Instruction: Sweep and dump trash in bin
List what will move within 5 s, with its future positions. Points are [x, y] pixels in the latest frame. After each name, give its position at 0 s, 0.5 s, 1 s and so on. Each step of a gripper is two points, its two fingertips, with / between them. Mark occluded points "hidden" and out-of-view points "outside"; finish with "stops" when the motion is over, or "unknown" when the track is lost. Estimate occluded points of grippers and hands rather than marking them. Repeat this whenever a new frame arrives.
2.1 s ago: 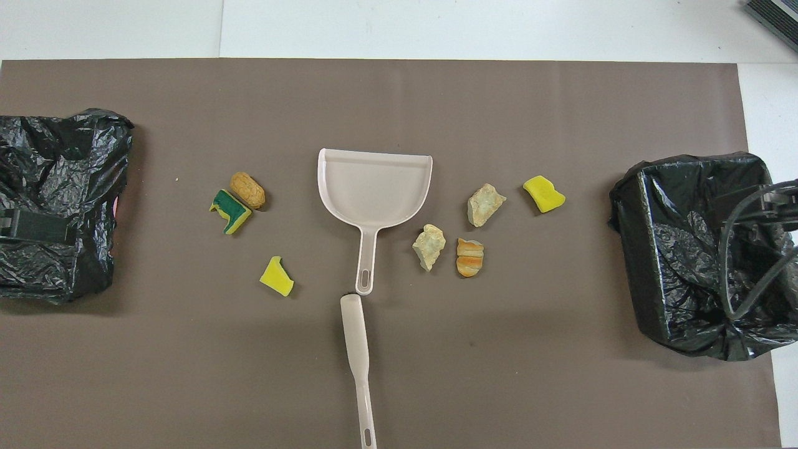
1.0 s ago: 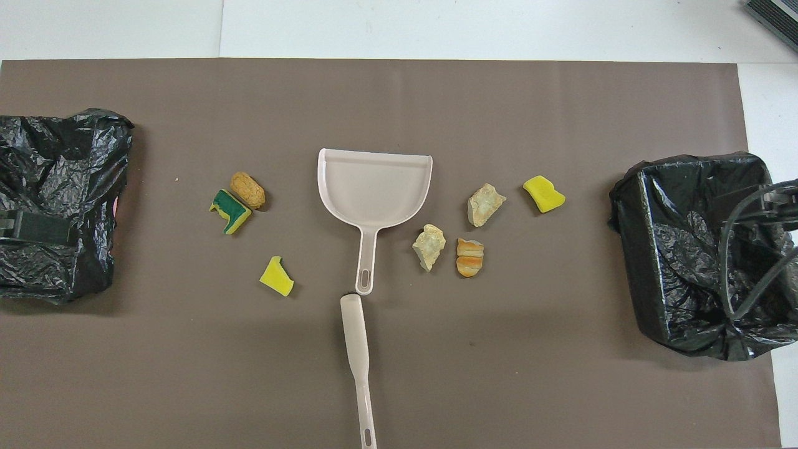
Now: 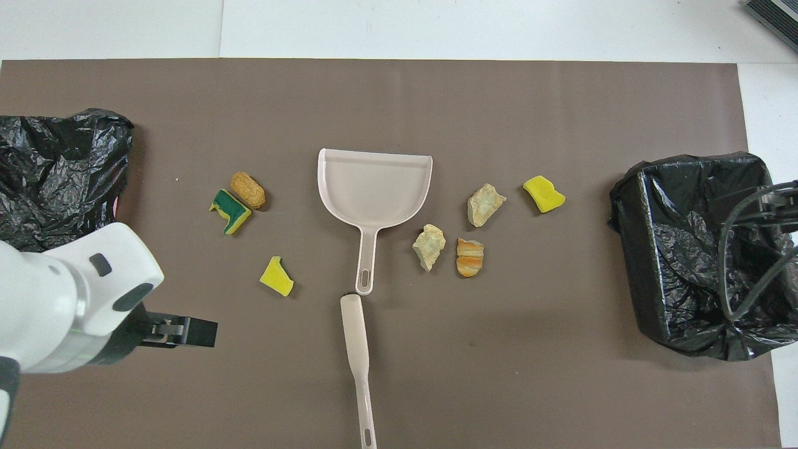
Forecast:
beige hand brush: [359, 368] [359, 368] [359, 368] [359, 368] [362, 368] [342, 366] [311, 346] [189, 266] [135, 239] [128, 230] [127, 228]
robot's left gripper: [252, 337]/[186, 338] [337, 354]/[280, 360] [384, 383]/[335, 391] [393, 405]/[345, 412] [378, 406]/[359, 408] [349, 406]/[335, 406] [287, 371]/[272, 372] [192, 312]/[176, 310] [138, 281]/[123, 279] [125, 271]/[110, 269] [127, 271]/[113, 269]
robot's right gripper: [782, 225]/[712, 223] [781, 226]/[711, 224] [781, 230]/[711, 227] [779, 232]/[709, 229] [780, 234]/[710, 232] [777, 236]/[707, 233] [667, 228]/[601, 223] [546, 224]/[489, 211] [442, 230]/[393, 215] [393, 250]/[347, 241] [387, 249]/[353, 245]

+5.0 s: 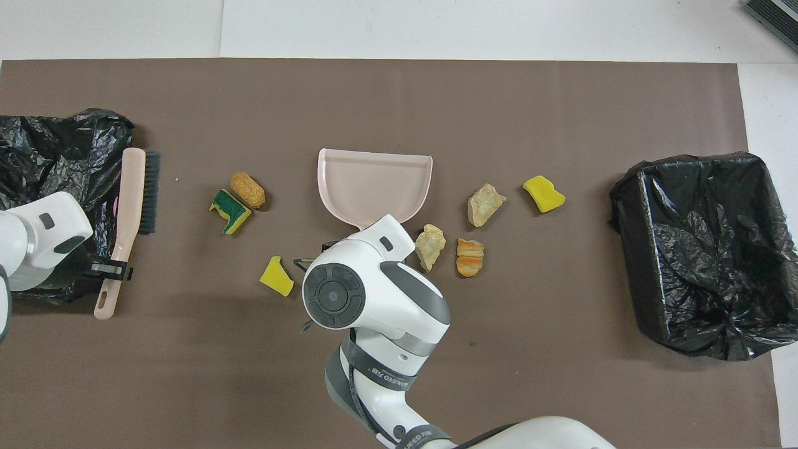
beige dustpan: [374, 203] [373, 207] [370, 205] [386, 209] [401, 231] [394, 238] [396, 243] [398, 250] stops
beige hand brush: [127, 228] [126, 232] [116, 231] [151, 234] [185, 242] [218, 264] [242, 269] [205, 226] [212, 215] [257, 245] [306, 281]
brown bread roll: [248, 190] [248, 190] [248, 190] [248, 190] [248, 190] [248, 190] [251, 190] [252, 190] [252, 190] [282, 205] [327, 236]
green and yellow sponge piece: [229, 211] [229, 211] [229, 211] [229, 211] [232, 213] [251, 223] [278, 232] [286, 233] [286, 233] [302, 244] [337, 260]
small yellow sponge wedge: [277, 277] [277, 277] [277, 277] [277, 277] [277, 277] [279, 279] [294, 290] [299, 293] [299, 293] [299, 293] hidden
robot's left gripper: [127, 271]/[113, 269] [124, 275]/[109, 273] [111, 272]/[96, 269] [162, 275]/[148, 272] [187, 277]/[173, 275] [226, 304]/[212, 303] [268, 323]/[254, 321] [208, 265]/[193, 266] [221, 251]/[208, 252] [261, 281]/[248, 279] [309, 320]/[295, 317]
robot's right gripper: [387, 249]/[353, 245] [380, 251]/[364, 251] [409, 244]/[395, 252] [462, 235]/[454, 250] [460, 236]/[456, 251] [454, 241]/[450, 257] stops

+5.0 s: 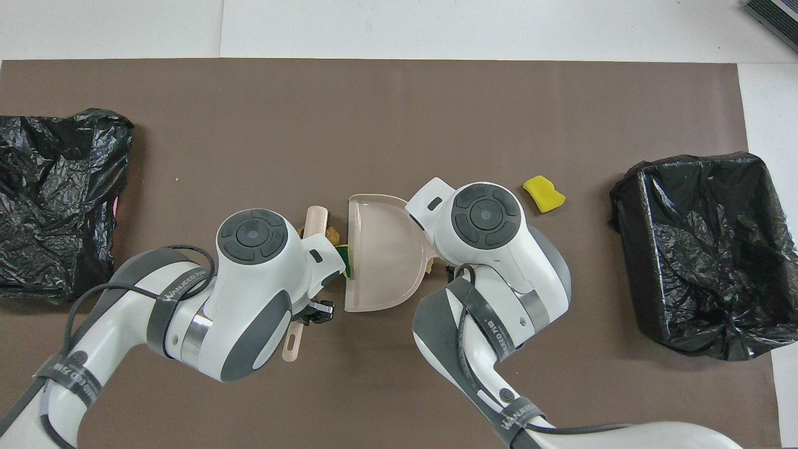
beige dustpan: [397, 253] [397, 253] [397, 253] [395, 256] [394, 257] [394, 257] [394, 257] [394, 257] [401, 245] [412, 231] [424, 225]
beige hand brush: [305, 281] [316, 289] [240, 327] [268, 335] [309, 322] [335, 302] [310, 292] [281, 268] [317, 318] [329, 307] [296, 286]
brown bread roll: [327, 236] [334, 244] [331, 244] [330, 244] [331, 241] [343, 223] [357, 221] [363, 222] [370, 209] [380, 196] [392, 190]
green and yellow sponge piece: [337, 259] [351, 267] [386, 259] [386, 260] [385, 261] [384, 261] [385, 263] [385, 263] [393, 252] [404, 238] [416, 231]
small yellow sponge wedge: hidden hidden [299, 293] [299, 293] [326, 281] [359, 272] [360, 284] [357, 294] [365, 283] [378, 270] [391, 264]
robot's left gripper: [309, 319]/[295, 317] [319, 335]/[305, 332] [242, 367]/[227, 368] [284, 374]/[271, 380] [327, 355]/[315, 360] [363, 337]/[350, 339] [308, 325]/[294, 323] [279, 299]/[266, 297] [317, 354]/[303, 352] [340, 352]/[326, 350] [269, 318]/[253, 318]
robot's right gripper: [450, 241]/[450, 257] [450, 241]/[450, 257] [450, 242]/[450, 257] [448, 244]/[448, 260] [447, 245]/[447, 261] [447, 246]/[447, 261] [447, 246]/[447, 261] [447, 246]/[448, 261] [454, 234]/[455, 249] [471, 216]/[472, 232] [501, 201]/[503, 217]

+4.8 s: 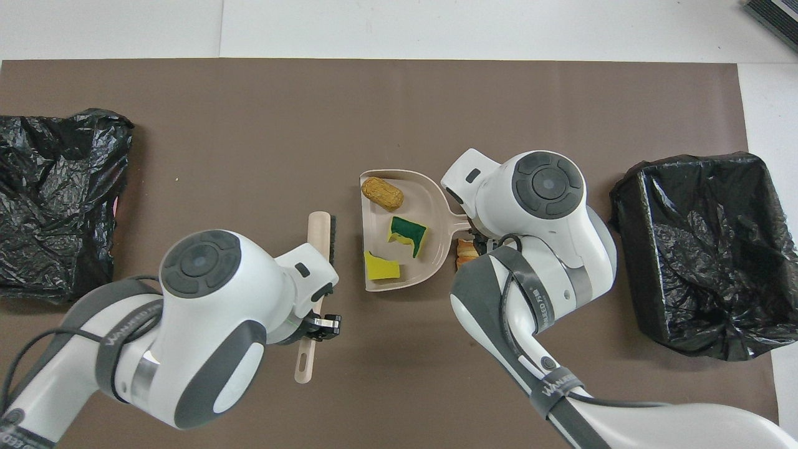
beige dustpan: [415, 228] [444, 216] [594, 204] [696, 225] [768, 247] [783, 264] [786, 260] [786, 252] [725, 225] [686, 212] [565, 176]
beige hand brush: [314, 293] [255, 270] [184, 229] [173, 236] [209, 265] [326, 333] [362, 348] [371, 359] stops
brown bread roll: [383, 193] [412, 181] [554, 166] [658, 187] [718, 211] [713, 246] [698, 259] [696, 259] hidden hidden hidden
green and yellow sponge piece: [407, 234] [438, 224] [583, 213] [691, 234] [766, 255] [779, 268] [773, 264] [730, 240] hidden hidden hidden
small yellow sponge wedge: [382, 267] [413, 257] [564, 246] [671, 268] [735, 286] [723, 288] [725, 284] [726, 283] [726, 283] [726, 283] hidden
robot's left gripper: [295, 326]/[279, 326] [235, 297]/[218, 296] [183, 276]/[166, 274] [160, 272]/[143, 271] [204, 317]/[187, 316] [329, 370]/[314, 370] [380, 389]/[366, 390] [383, 395]/[368, 396] [397, 388]/[352, 394] [338, 311]/[291, 324] [236, 288]/[187, 294]
robot's right gripper: [483, 207]/[484, 223] [574, 190]/[576, 207] [687, 180]/[691, 198] outside outside outside outside outside outside [707, 233]/[692, 247] [553, 224]/[536, 231]

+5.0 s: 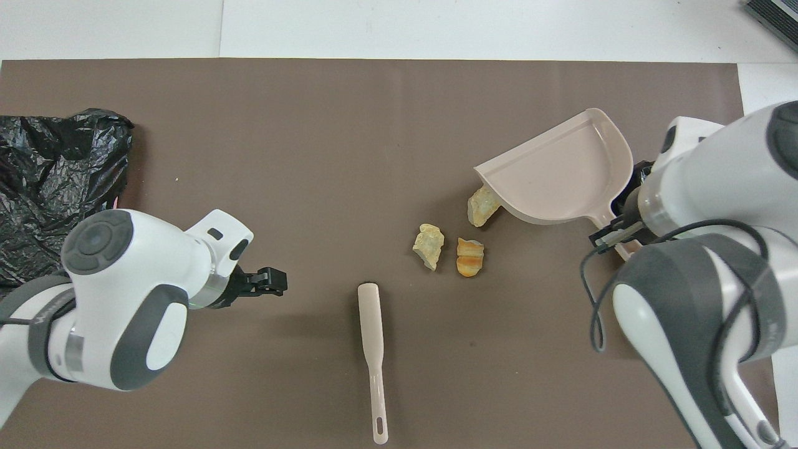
beige dustpan: [566, 176] [446, 178] [390, 174] [379, 173] [379, 173] [379, 173] [379, 173] [379, 173] [379, 173] [378, 173] [372, 173]
beige hand brush: [373, 359] [373, 359] [373, 359] [373, 359] [373, 359] [373, 359] [373, 359] [375, 360] [394, 364] [465, 344] [514, 309]
robot's left gripper: [237, 288]/[188, 294] [137, 282]/[81, 281] [94, 271]/[29, 267] [99, 255]/[33, 251] [151, 227]/[84, 225] [257, 200]/[195, 198] [368, 208]/[315, 203] [391, 217]/[343, 211] [397, 232]/[352, 224] [377, 231]/[360, 227] [332, 234]/[318, 226]
robot's right gripper: [554, 224]/[537, 231] [434, 225]/[418, 227] [383, 215]/[366, 214] [404, 217]/[355, 211] [397, 310]/[346, 309] [411, 372]/[366, 374] [393, 388]/[357, 391] [384, 389]/[370, 390] [400, 395]/[386, 396] [476, 376]/[461, 374] [548, 320]/[533, 319]

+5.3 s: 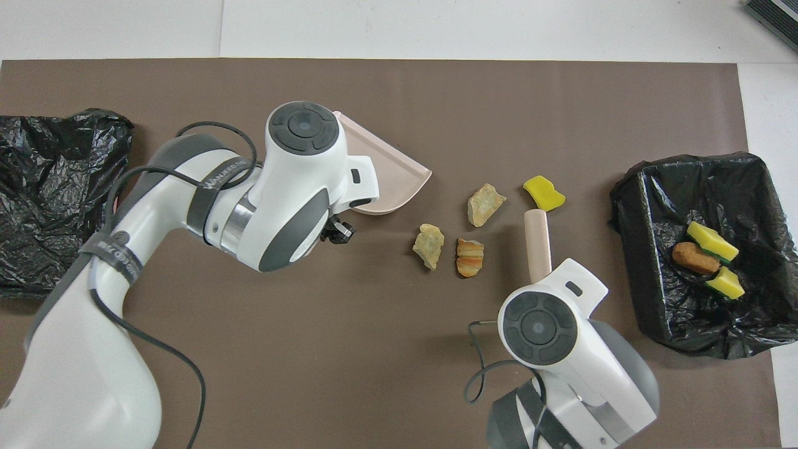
beige dustpan: [369, 172] [316, 227] [326, 262] [328, 263] [328, 263] [330, 264] [334, 269] [338, 277] [337, 276] [337, 272] [344, 264]
beige hand brush: [542, 288] [547, 245] [513, 240] [452, 269] [406, 286] [412, 296] [461, 318] [471, 340] [440, 338] [408, 332] [453, 323]
yellow sponge piece with green backing: [544, 193] [515, 198] [475, 204] [413, 223] [369, 241] [338, 250] [327, 255] [332, 262] [331, 260] [329, 252] [332, 244]
pale bread chunk: [429, 247] [427, 248] [424, 249] [403, 263] [372, 279] [352, 290] [352, 297] [355, 306] [351, 303] [337, 291] [343, 283]
pale bread chunk with striped crust: [485, 205] [469, 210] [446, 217] [387, 227] [348, 229] [333, 231] [339, 239] [347, 247] [346, 246] [346, 241] [348, 232]
orange-striped bread piece: [470, 257] [470, 257] [470, 257] [435, 281] hidden hidden [425, 294] [425, 294] [411, 292] [366, 280] [372, 268]
robot's left gripper: [261, 243]/[249, 231] [242, 290]/[235, 274] [258, 299]/[252, 283] [260, 301]/[255, 285] [263, 301]/[257, 286] [264, 302]/[257, 286] [267, 305]/[263, 289] [266, 306]/[263, 290] [266, 306]/[263, 290] [267, 306]/[262, 290] [278, 300]/[271, 286]
robot's right gripper: [577, 282]/[562, 283] [593, 245]/[580, 249] [524, 260]/[512, 265] [464, 293]/[452, 297] [395, 322]/[382, 325] [404, 323]/[390, 324] [479, 355]/[464, 354] [464, 372]/[451, 372] [393, 370]/[379, 370] [429, 367]/[414, 367] [468, 358]/[453, 359]

